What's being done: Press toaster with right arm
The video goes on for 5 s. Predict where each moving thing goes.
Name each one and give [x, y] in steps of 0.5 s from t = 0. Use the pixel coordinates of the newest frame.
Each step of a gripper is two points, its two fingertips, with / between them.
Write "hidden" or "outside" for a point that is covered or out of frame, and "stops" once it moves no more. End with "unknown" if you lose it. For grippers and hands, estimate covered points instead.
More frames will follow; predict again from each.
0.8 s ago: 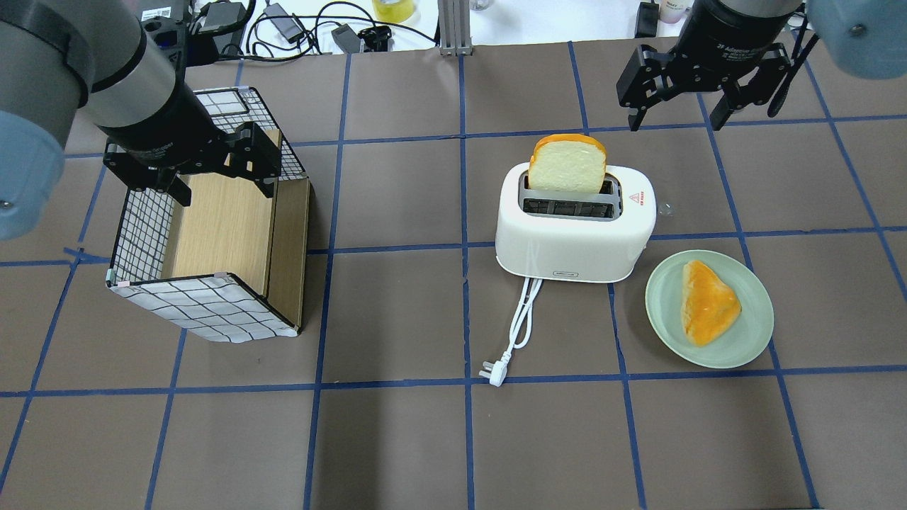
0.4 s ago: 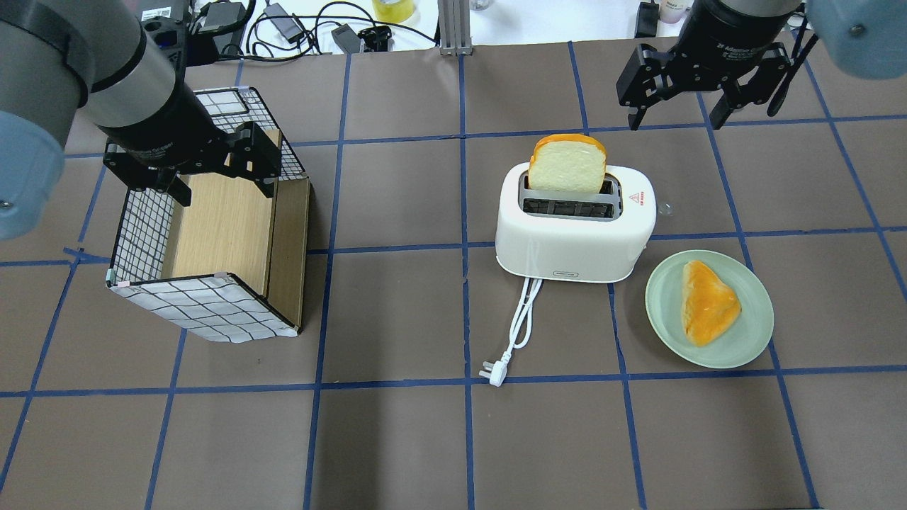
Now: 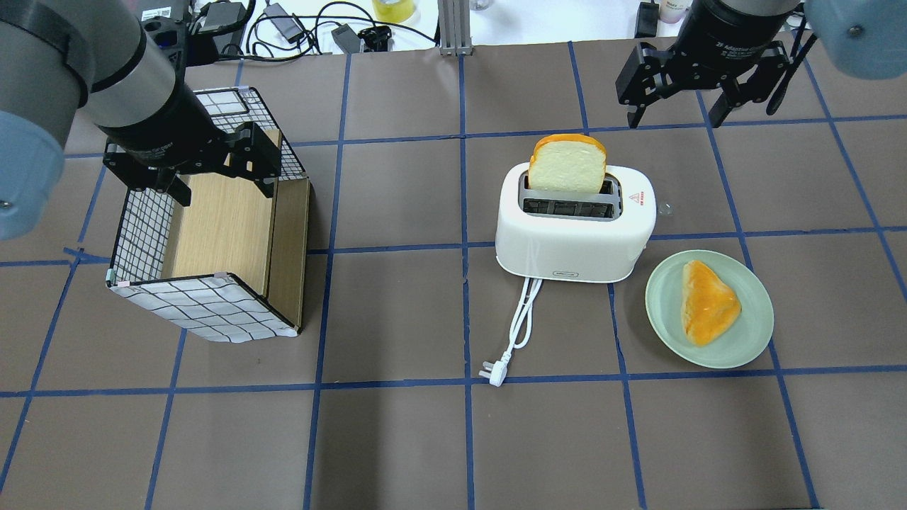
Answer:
robot's right gripper: [634, 122]/[709, 122] [634, 123]/[709, 122] [636, 123]/[711, 122] [667, 115]/[740, 109] [703, 117]/[754, 115] [709, 142]/[717, 142] [683, 173]/[683, 173] [685, 178]/[685, 178] [680, 186]/[680, 187] [668, 200]/[668, 200] [663, 212]/[663, 213]

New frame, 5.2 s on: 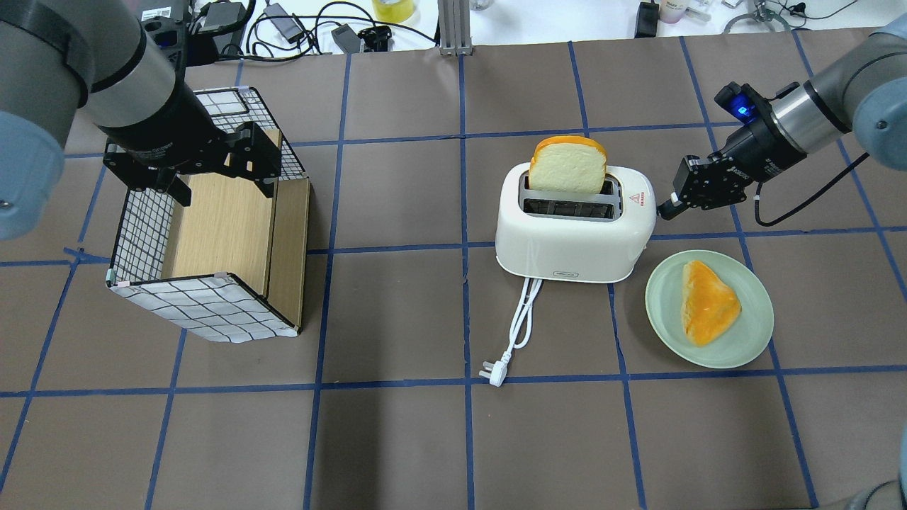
slice of white bread: [567, 170] [566, 177] [565, 184] [566, 194] [568, 195] [568, 168] stops
robot's right gripper: [663, 214]/[663, 214] [663, 215]/[663, 215] [660, 218]/[661, 218] [656, 227]/[656, 227] [670, 223]/[671, 223] [693, 195]/[693, 195] [731, 153]/[756, 160] [718, 106]/[789, 115] [655, 95]/[728, 102] [621, 104]/[693, 105] [615, 108]/[687, 106]

